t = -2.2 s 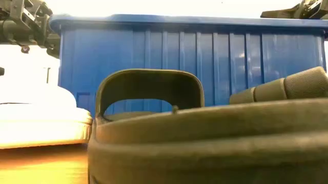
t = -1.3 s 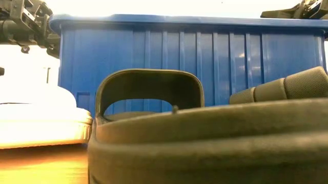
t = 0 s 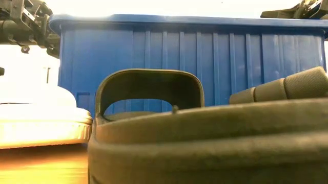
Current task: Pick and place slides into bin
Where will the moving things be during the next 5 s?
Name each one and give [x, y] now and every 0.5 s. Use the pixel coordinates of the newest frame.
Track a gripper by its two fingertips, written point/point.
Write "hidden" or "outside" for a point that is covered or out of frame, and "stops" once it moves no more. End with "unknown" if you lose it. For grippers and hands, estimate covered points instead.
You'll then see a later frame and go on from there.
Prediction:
left gripper: [82, 32]/[74, 39] [82, 32]/[74, 39] [82, 31]/[74, 38] [78, 17]/[62, 29] [56, 10]/[45, 16] outside outside outside outside [79, 31]/[66, 40] [81, 53]/[65, 60]
right gripper: [260, 16]/[263, 12] [260, 16]/[263, 12] [261, 14]/[263, 10] [274, 1]/[277, 0] [274, 0]/[277, 0] [271, 0]/[274, 0] [271, 0]/[274, 0] [271, 0]/[274, 0] [270, 1]/[273, 0] [269, 2]/[271, 0] [267, 4]/[269, 1]

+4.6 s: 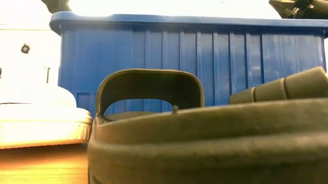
black slide sandal: hidden hidden hidden hidden hidden hidden hidden [66, 85] [68, 76] [74, 57] [87, 29]
left gripper: [79, 31]/[66, 40] [82, 59]/[65, 66] [84, 88]/[64, 91] [85, 96]/[69, 99] [83, 101]/[71, 104] [82, 103]/[74, 105] [80, 100]/[75, 102] [78, 93]/[73, 94] [78, 78]/[73, 80] [83, 54]/[78, 56] outside

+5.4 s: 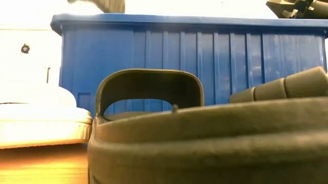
black slide sandal: [101, 4] hidden hidden hidden hidden [149, 2] [163, 4] [166, 6] [163, 9] [159, 12] hidden
left gripper: outside outside outside outside outside outside [162, 6]/[157, 10] [164, 9]/[159, 13] [162, 12]/[157, 16] [158, 13]/[151, 17] outside

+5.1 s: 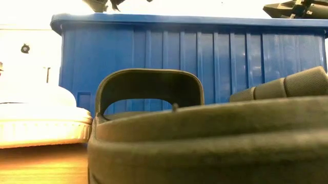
left gripper: outside outside outside [155, 23]/[141, 26] [153, 30]/[139, 33] [155, 37]/[140, 39] [154, 47]/[139, 49] [149, 60]/[133, 62] [143, 72]/[128, 74] [139, 77]/[126, 79] [139, 77]/[126, 79]

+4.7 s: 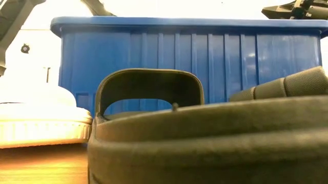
left gripper: [138, 77]/[126, 79] [139, 77]/[126, 79] [140, 77]/[126, 79] [140, 73]/[124, 76] [134, 57]/[117, 60] [124, 37]/[107, 40] [114, 15]/[99, 10] [81, 20]/[61, 7] [43, 35]/[21, 12] [17, 55]/[0, 24] [14, 75]/[0, 62]

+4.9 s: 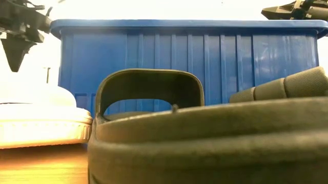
black slide sandal: hidden hidden hidden hidden hidden [10, 57] [15, 25] hidden hidden hidden hidden
black slide sandal: [200, 137] [200, 137] [200, 137] [200, 137] [200, 137] [206, 136] [210, 135] stops
left gripper: [15, 73]/[0, 59] [10, 86]/[0, 77] [6, 99]/[0, 93] [4, 101]/[0, 98] outside outside outside outside outside outside outside

